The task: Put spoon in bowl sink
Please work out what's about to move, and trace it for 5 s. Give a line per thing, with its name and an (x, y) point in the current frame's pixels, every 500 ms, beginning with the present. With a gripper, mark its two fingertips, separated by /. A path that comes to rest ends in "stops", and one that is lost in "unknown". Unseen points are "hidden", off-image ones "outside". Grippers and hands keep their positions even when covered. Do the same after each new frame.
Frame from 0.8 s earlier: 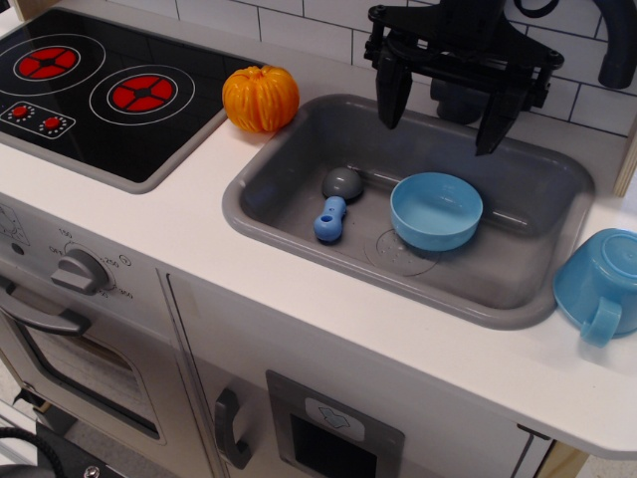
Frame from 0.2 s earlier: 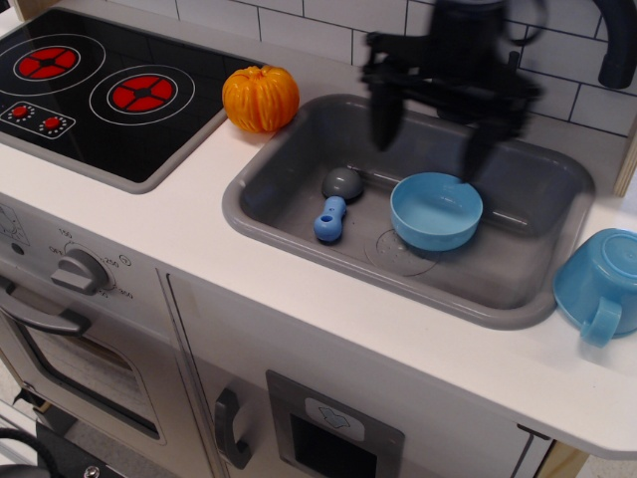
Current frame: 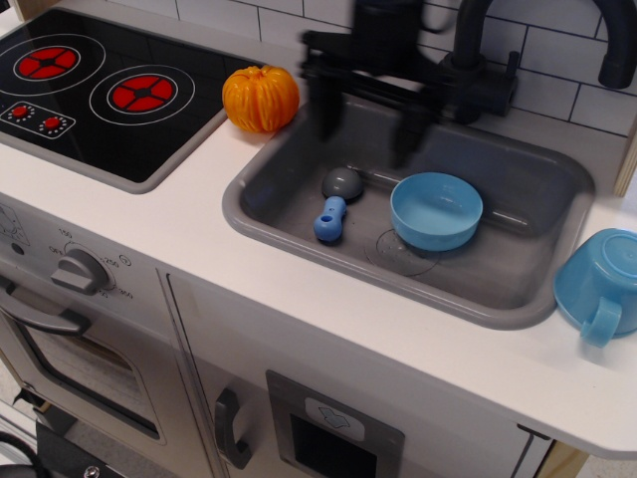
grey spoon with blue handle: (337, 202) (337, 202) (337, 202) (337, 202) (345, 205) (341, 205) (333, 182) (352, 143) (406, 163) (428, 194) (430, 207)
black robot gripper: (324, 138)/(399, 166) (306, 158)/(370, 189) (299, 189)/(355, 220) (307, 213)/(364, 247) (318, 219)/(368, 247) (318, 220)/(355, 240) (312, 199)/(341, 213) (329, 163)/(363, 174) (383, 186)/(417, 197) (405, 214)/(441, 224) (395, 218)/(452, 233)

